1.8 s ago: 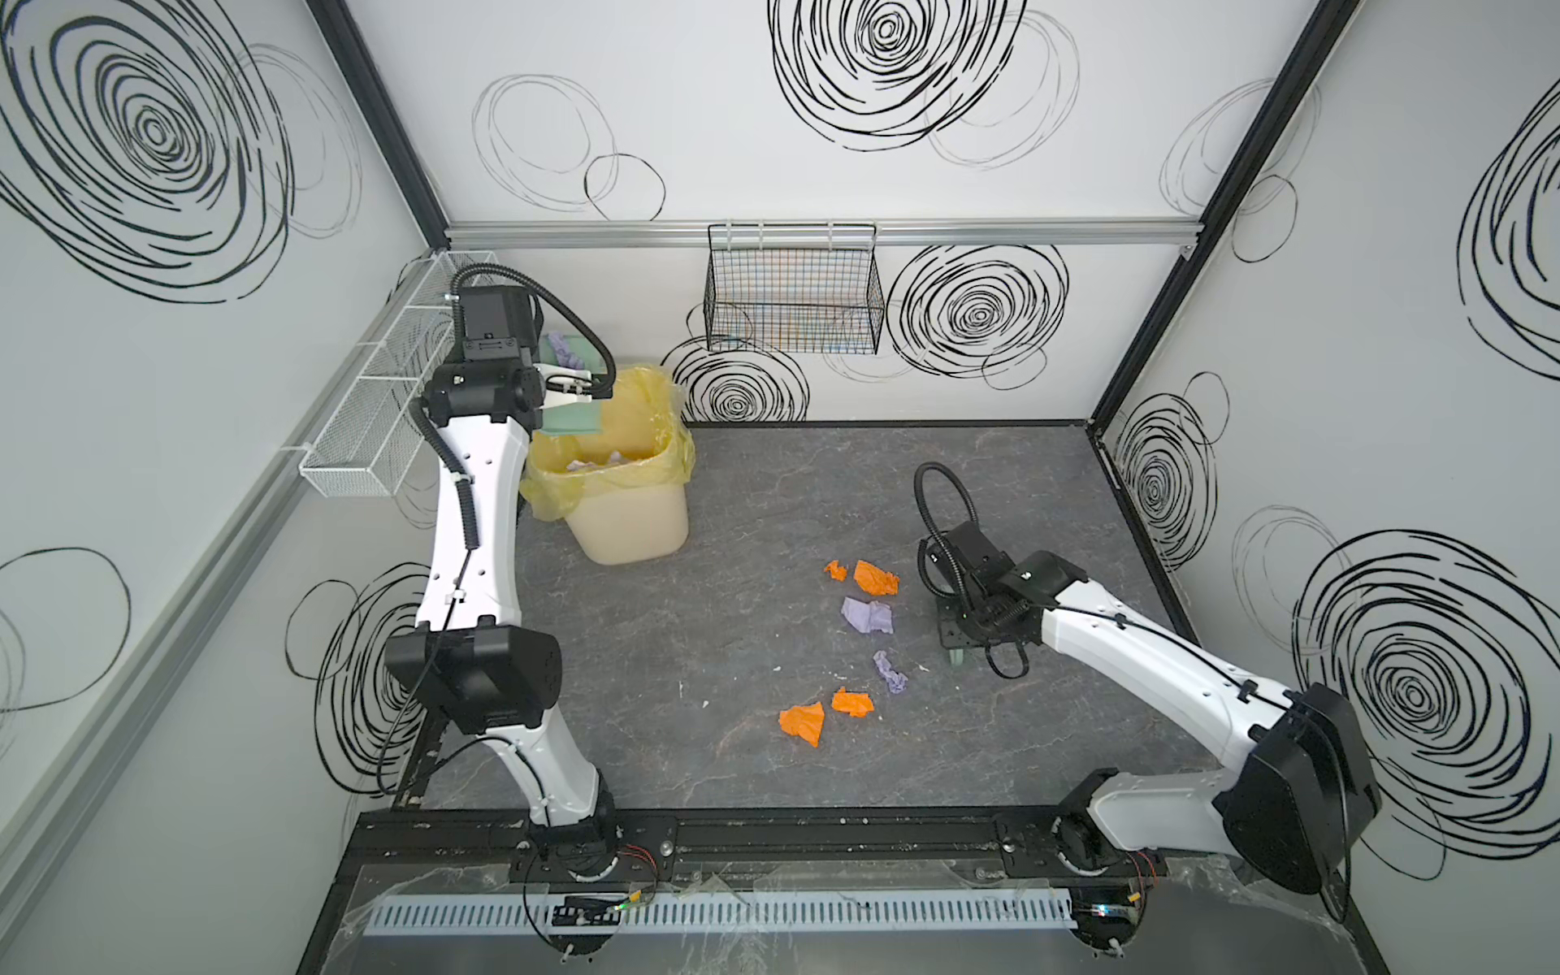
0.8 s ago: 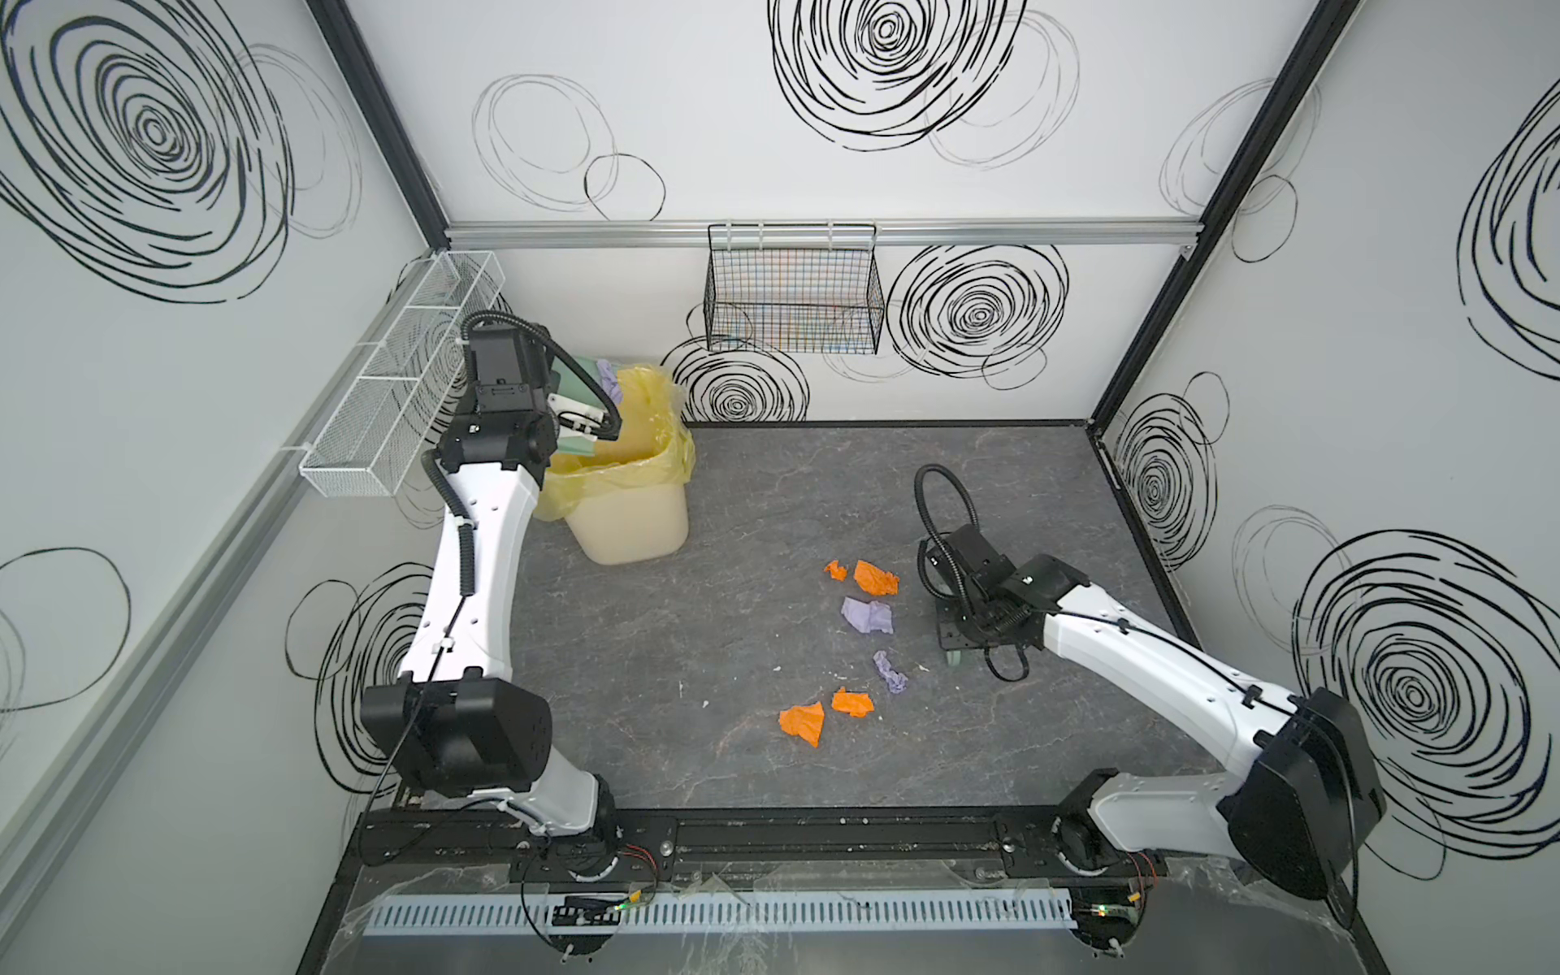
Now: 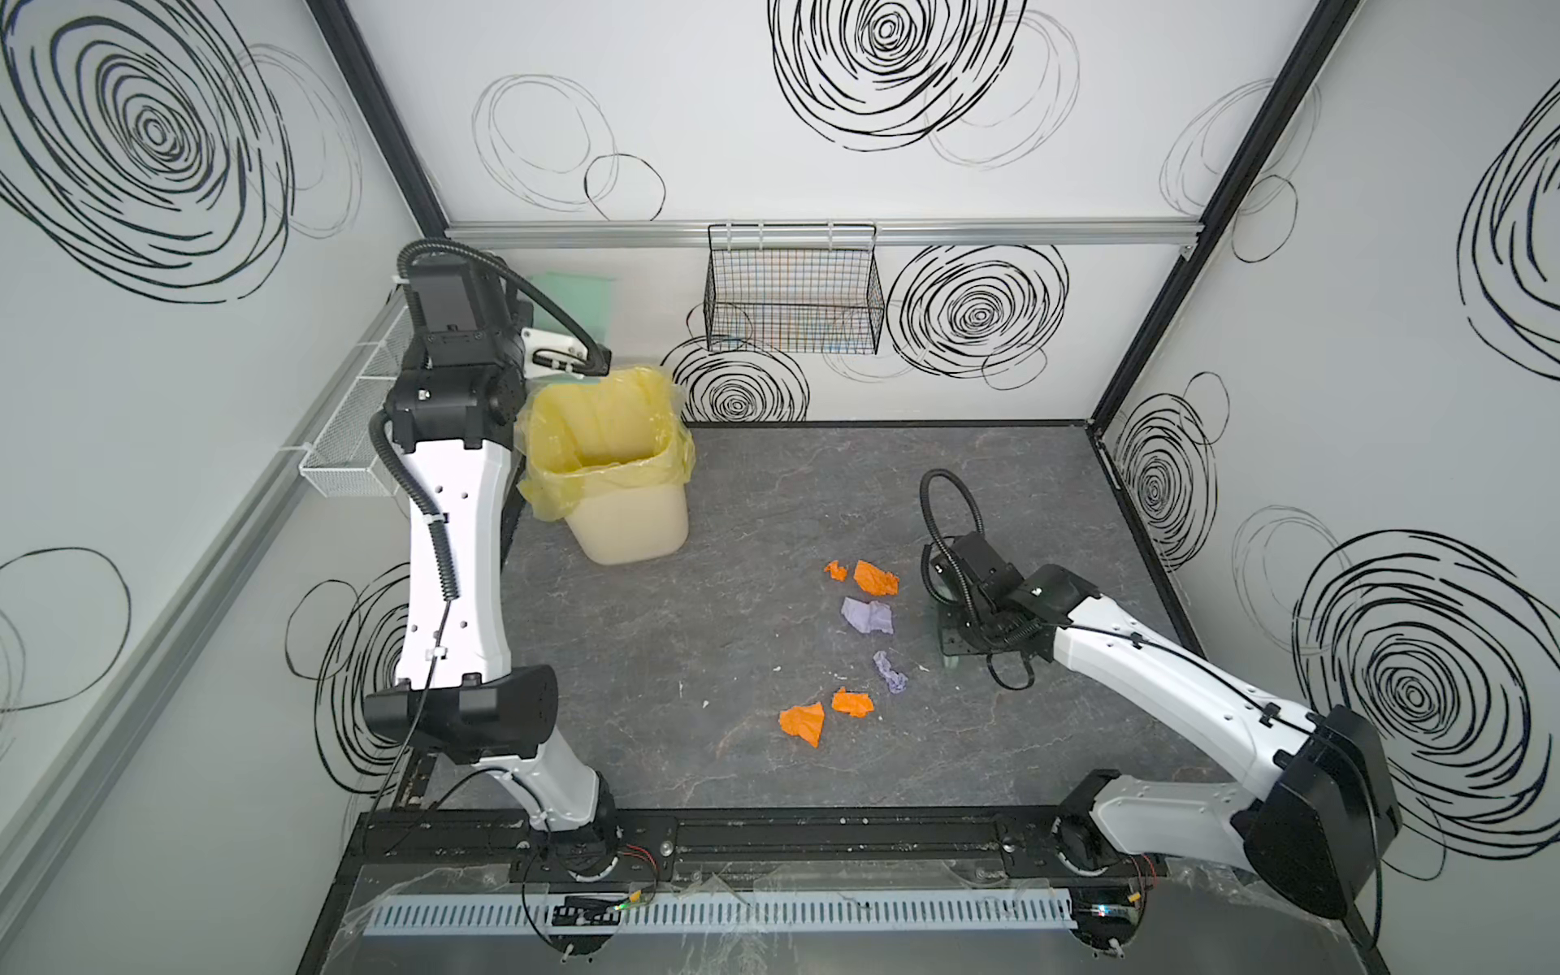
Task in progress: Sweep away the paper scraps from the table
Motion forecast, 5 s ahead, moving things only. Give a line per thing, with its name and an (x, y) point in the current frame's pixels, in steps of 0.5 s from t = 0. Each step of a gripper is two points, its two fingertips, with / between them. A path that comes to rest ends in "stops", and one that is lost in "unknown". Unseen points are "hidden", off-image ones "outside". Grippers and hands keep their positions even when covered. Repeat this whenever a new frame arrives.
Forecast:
green dustpan: (561, 322) (640, 447) (695, 580) (700, 622) (708, 643) (716, 647) (723, 651) (733, 661) (752, 667) (764, 661) (771, 659)
green hand brush: (951, 631) (897, 623) (829, 692) (832, 665) (857, 637) (881, 654) (899, 659) (894, 604) (922, 535) (937, 549) (901, 577)
triangular orange paper scrap: (802, 721) (802, 721) (802, 721) (811, 676) (830, 635) (833, 631) (836, 629) (836, 629) (836, 629) (836, 629) (823, 642)
small purple paper scrap: (890, 670) (890, 670) hidden (890, 670) (890, 670) hidden hidden hidden (892, 617) (892, 617) (874, 633)
robot's left gripper: (498, 306)/(496, 326) (568, 421)/(573, 442) (632, 580)/(636, 598) (640, 630)/(643, 647) (645, 649)/(649, 666) (659, 654)/(662, 670) (668, 652)/(671, 668) (676, 662)/(680, 679) (698, 670)/(701, 686) (710, 657)/(715, 672) (717, 655)/(721, 670)
robot's right gripper: (953, 633)/(959, 633) (934, 606)/(940, 606) (865, 690)/(870, 688) (850, 686)/(855, 684) (868, 607)/(873, 605) (915, 659)/(920, 657) (920, 664)/(926, 662) (910, 605)/(915, 604) (944, 537)/(950, 536) (948, 536)/(954, 534) (889, 587)/(894, 584)

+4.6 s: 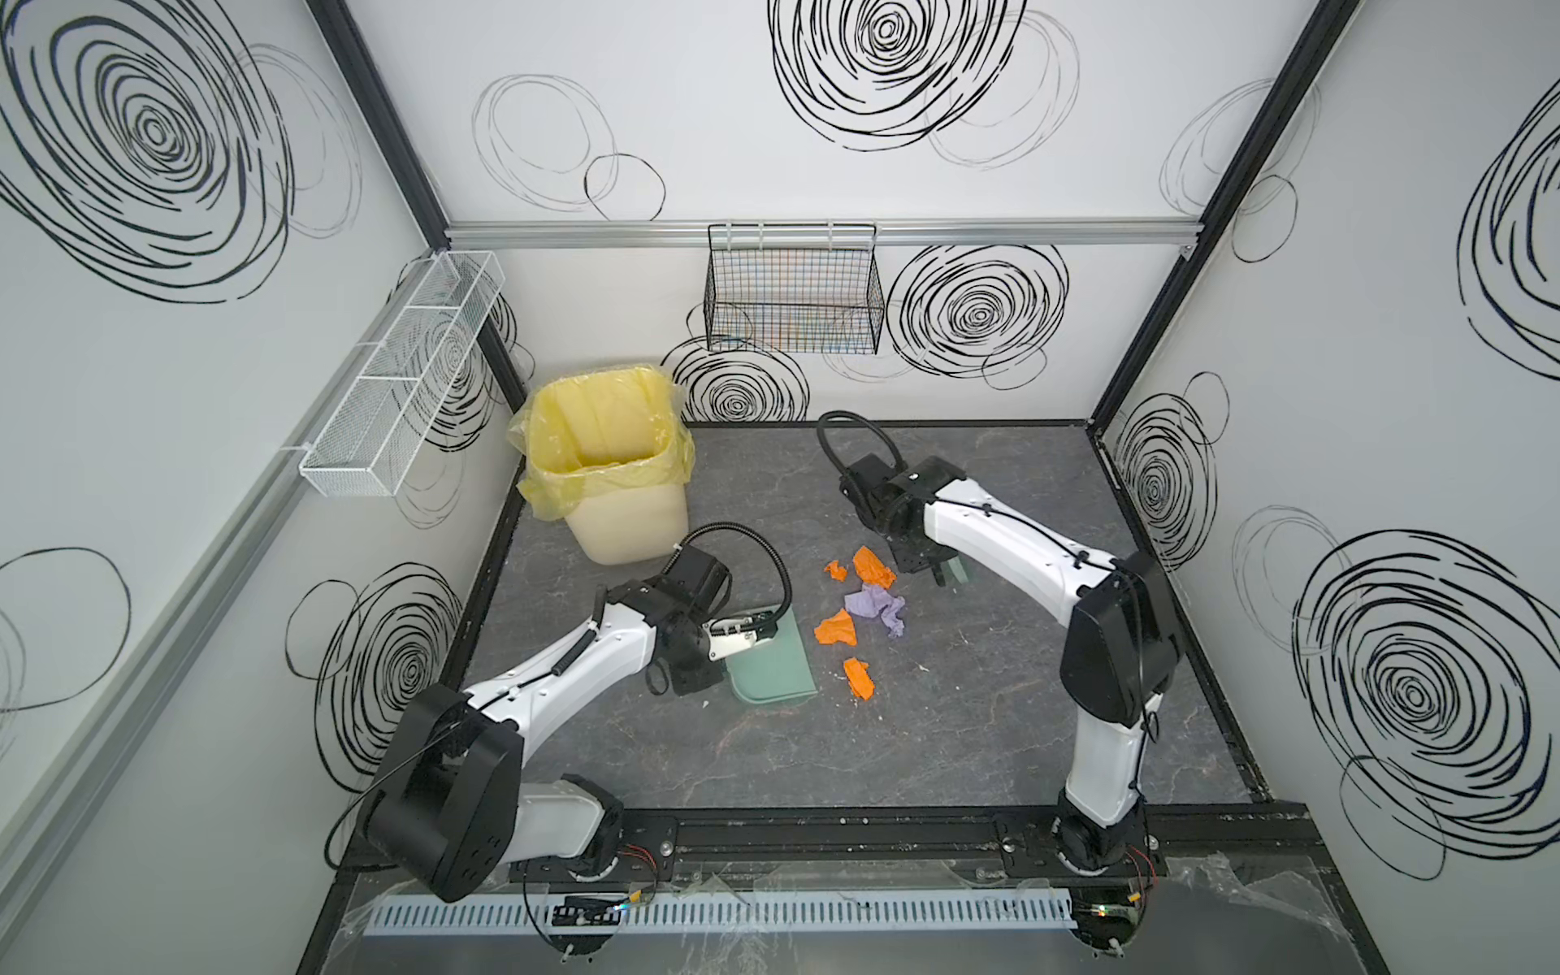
green dustpan: (765, 661) (771, 659) (778, 656) (773, 651) (761, 644) (738, 644) (734, 653) (744, 665) (754, 668) (759, 668) (771, 671)
green hand brush: (938, 551) (895, 581) (851, 612) (842, 606) (856, 575) (837, 540) (809, 556) (844, 607) (863, 657) (877, 676) (884, 638)
large orange paper scrap: (873, 568) (842, 576) (812, 584) (783, 588) (756, 589) (726, 593) (724, 597) (740, 607) (753, 609) (759, 609) (774, 612)
small orange paper scrap: (836, 570) hidden hidden hidden (802, 580) (802, 580) hidden hidden (851, 614) stops
triangular orange paper scrap: (836, 629) (821, 644) (806, 659) (790, 663) (773, 660) (748, 661) (743, 668) (754, 680) (763, 686) (769, 687) (781, 690)
large purple paper scrap: (865, 602) (839, 617) (813, 633) (788, 638) (764, 637) (733, 639) (726, 646) (739, 656) (749, 660) (755, 661) (766, 663)
small purple paper scrap: (892, 617) (871, 636) (850, 655) (840, 660) (837, 655) (836, 653) (836, 653) (852, 670) hidden hidden hidden
robot's left gripper: (712, 656)/(716, 671) (718, 655)/(722, 670) (725, 654)/(729, 669) (731, 656)/(736, 671) (722, 653)/(727, 668) (683, 655)/(689, 669) (678, 661)/(684, 675) (688, 669)/(692, 684) (703, 673)/(707, 688) (707, 673)/(711, 687) (715, 676)/(719, 691)
robot's right gripper: (940, 547)/(946, 545) (884, 591)/(889, 588) (853, 616)/(858, 612) (830, 619)/(836, 617) (857, 591)/(863, 589) (851, 533)/(857, 533) (833, 552)/(837, 553) (867, 604)/(871, 605) (900, 633)/(904, 632) (911, 692)/(916, 692) (918, 630)/(923, 630)

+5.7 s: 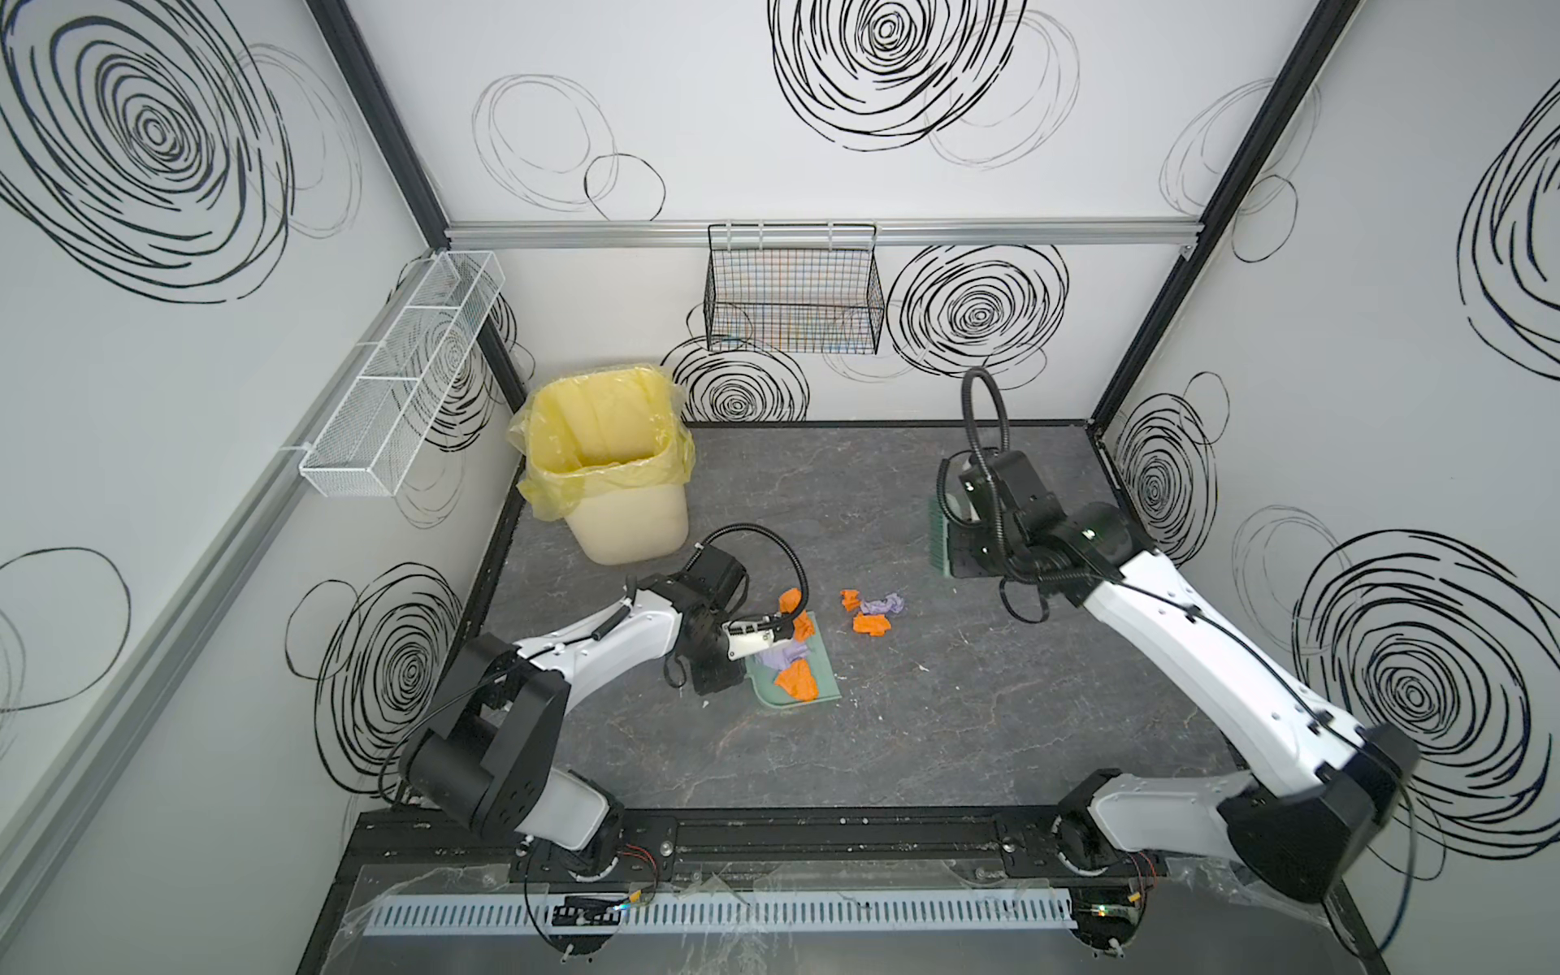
green hand brush: (946, 536) (912, 578) (871, 598) (861, 612) (877, 604) stops
large purple paper scrap: (782, 653) (785, 651) (785, 645) (775, 642) (763, 639) stops
small purple paper scrap: (882, 604) (882, 604) hidden hidden (841, 624) stops
robot's left gripper: (735, 663)/(738, 678) (737, 661)/(741, 675) (741, 657)/(744, 671) (734, 654)/(737, 668) (721, 643)/(725, 661) (704, 640)/(713, 671) (695, 644)/(706, 687) (701, 640)/(712, 678) (704, 640)/(715, 673) stops
robot's right gripper: (961, 545)/(967, 544) (911, 573)/(916, 571) (869, 599)/(874, 596) (857, 608)/(863, 605) (881, 595)/(887, 592) stops

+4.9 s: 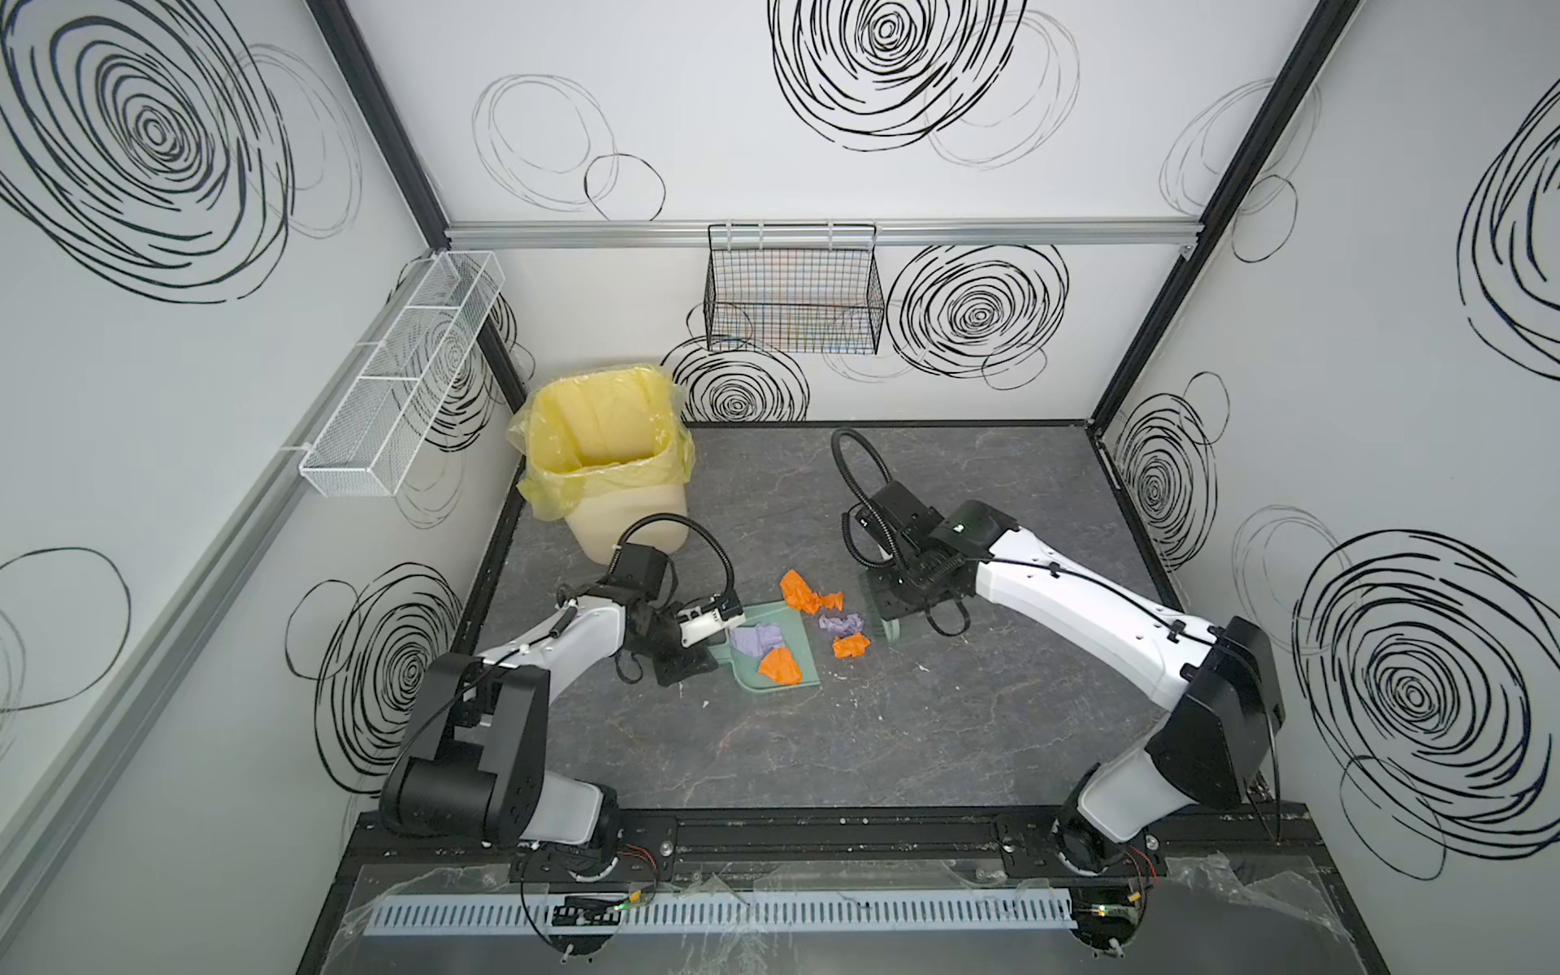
green dustpan: (768, 648) (768, 643) (766, 643) (764, 643) (756, 641) (758, 633) (765, 636) (782, 639) (780, 641) (778, 626) (760, 590)
green hand brush: (882, 604) (882, 602) (874, 591) (866, 580) (875, 578) (875, 606) (856, 624) (819, 624) (838, 604) (897, 600) (899, 614)
large orange paper scrap: (799, 592) (797, 590) (803, 588) (808, 586) (809, 585) (809, 587) (802, 583) (799, 595) (807, 604) (814, 595) (802, 648)
small orange paper scrap: (831, 602) (831, 602) (832, 603) (833, 604) (834, 604) (829, 604) (809, 602) (790, 612) (799, 612) (792, 597) (778, 561)
triangular orange paper scrap: (778, 665) (780, 658) (777, 660) (774, 662) (765, 661) (767, 652) (778, 653) (770, 661) (765, 663) (758, 651) (741, 614)
oblong orange paper scrap: (851, 646) (851, 646) (851, 646) (851, 646) (851, 646) (851, 646) (841, 648) (802, 663) (797, 668) (790, 656) (775, 619)
large purple paper scrap: (756, 639) (753, 634) (752, 636) (751, 638) (743, 636) (748, 626) (758, 629) (763, 631) (765, 634) (758, 619) (741, 580)
small purple paper scrap: (841, 624) (841, 624) (841, 624) (841, 624) (841, 624) (839, 624) (824, 626) (790, 631) (795, 634) (787, 619) (773, 583)
robot's left gripper: (708, 645)/(714, 664) (710, 645)/(717, 667) (711, 651)/(715, 665) (710, 647)/(714, 661) (697, 645)/(701, 659) (700, 631)/(703, 645) (711, 637)/(715, 651) (720, 643)/(724, 657) (723, 647)/(727, 660) (715, 638)/(719, 652) (696, 602)/(700, 616)
robot's right gripper: (892, 597)/(897, 595) (892, 597)/(898, 595) (894, 601)/(900, 599) (889, 594)/(895, 592) (883, 573)/(889, 571) (883, 599)/(888, 597) (856, 618)/(861, 615) (821, 625)/(827, 623) (850, 601)/(856, 599) (909, 599)/(915, 598) (914, 612)/(920, 611)

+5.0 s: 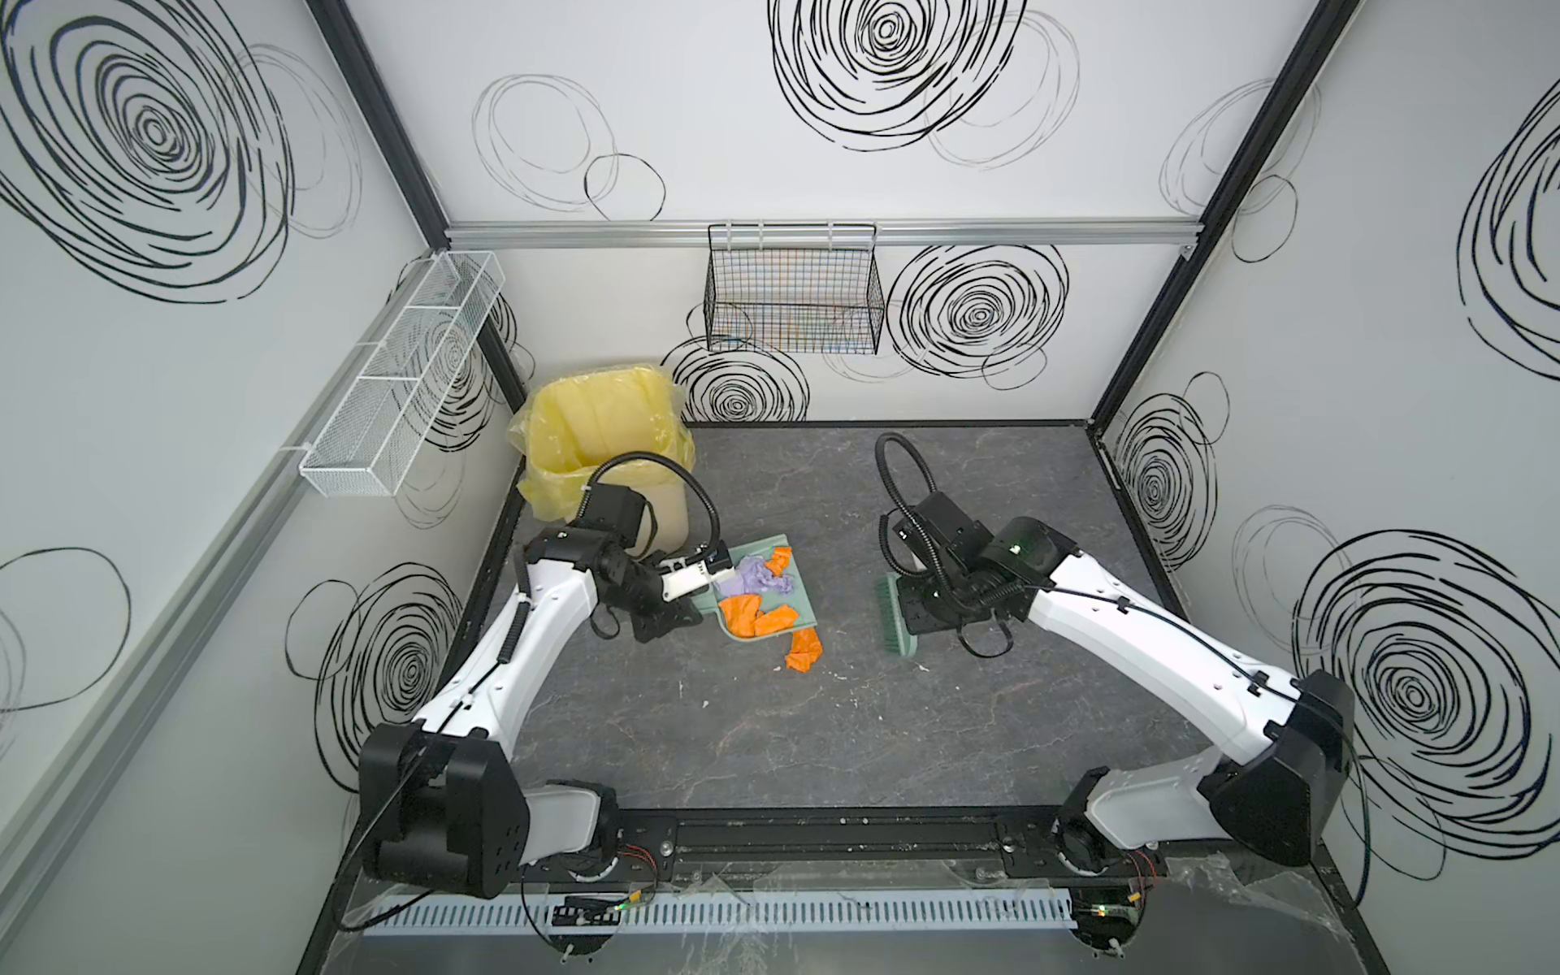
green dustpan: (760, 590) (702, 498) (625, 427) (584, 405) (570, 414) (604, 443) (644, 491) (708, 620) (731, 656) (740, 649) (748, 650)
green hand brush: (899, 614) (899, 622) (898, 632) (897, 635) (897, 634) (900, 630) (900, 626) (892, 625) (877, 619) (846, 630) (819, 626)
large orange paper scrap: (802, 648) (802, 646) (802, 646) (802, 646) (802, 646) (802, 646) (802, 646) (802, 646) (802, 646) (795, 647) (769, 652)
small orange paper scrap: (778, 561) (723, 473) (647, 405) (615, 409) (617, 456) hidden hidden hidden hidden hidden hidden
triangular orange paper scrap: (741, 614) (684, 525) (613, 455) (584, 434) (587, 441) hidden hidden hidden hidden hidden hidden
oblong orange paper scrap: (775, 619) (720, 528) (649, 456) (612, 437) (600, 451) hidden hidden hidden hidden hidden hidden
large purple paper scrap: (741, 580) (684, 491) (609, 419) (588, 404) (604, 424) hidden hidden hidden hidden hidden hidden
small purple paper scrap: (773, 583) (716, 495) (644, 427) (614, 411) (614, 427) hidden hidden hidden hidden hidden hidden
robot's left gripper: (696, 602)/(700, 616) (639, 509)/(645, 524) (566, 452)/(575, 466) (515, 406)/(523, 422) (503, 394)/(503, 411) (458, 308)/(458, 329) (594, 542)/(596, 561) (665, 656)/(668, 673) (675, 654)/(678, 669) (682, 649)/(685, 663) (688, 653)/(691, 668)
robot's right gripper: (914, 612)/(920, 611) (913, 621)/(919, 620) (911, 629)/(917, 628) (911, 634)/(917, 633) (912, 634)/(917, 633) (913, 632)/(919, 631) (914, 621)/(920, 620) (901, 620)/(907, 619) (882, 613)/(887, 611) (855, 626)/(860, 624) (808, 628)/(813, 626)

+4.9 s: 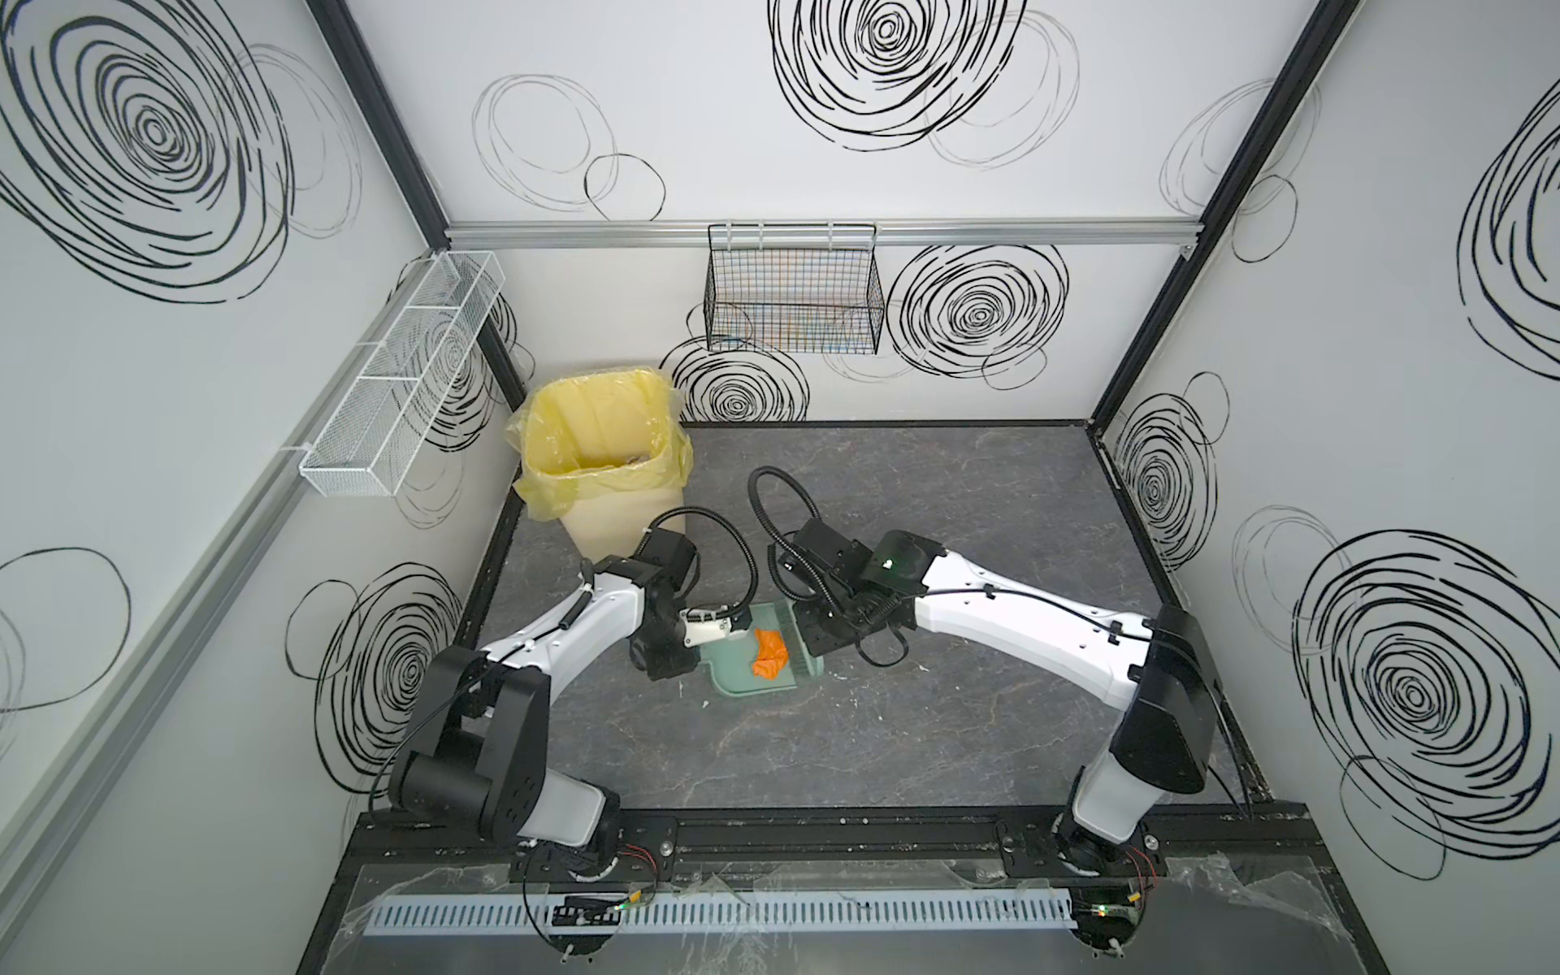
green dustpan: (746, 651) (755, 645) (731, 547) (662, 436) (585, 407) (568, 414) (560, 327) (716, 465) (796, 610) (798, 629) (796, 635)
green hand brush: (809, 634) (855, 593) (882, 601) (888, 614) (885, 612) (883, 612) (886, 608) (922, 550) (951, 543) (950, 562) (947, 574)
large orange paper scrap: (768, 653) (772, 649) (744, 559) (656, 462) (573, 429) (593, 440) hidden hidden hidden hidden hidden
robot's left gripper: (688, 651)/(690, 666) (695, 657)/(699, 671) (689, 575)/(694, 590) (602, 469)/(610, 484) (511, 413)/(520, 428) (501, 398)/(503, 416) (489, 335)/(492, 355) (659, 464)/(666, 483) (737, 621)/(740, 636) (743, 635)/(746, 650) (747, 607)/(753, 629)
robot's right gripper: (815, 632)/(821, 630) (862, 600)/(868, 599) (920, 619)/(926, 619) (916, 625)/(922, 625) (916, 623)/(921, 623) (912, 622)/(917, 622) (914, 620)/(920, 620) (944, 572)/(949, 573) (977, 563)/(980, 566) (972, 578)/(975, 582) (971, 590)/(986, 608)

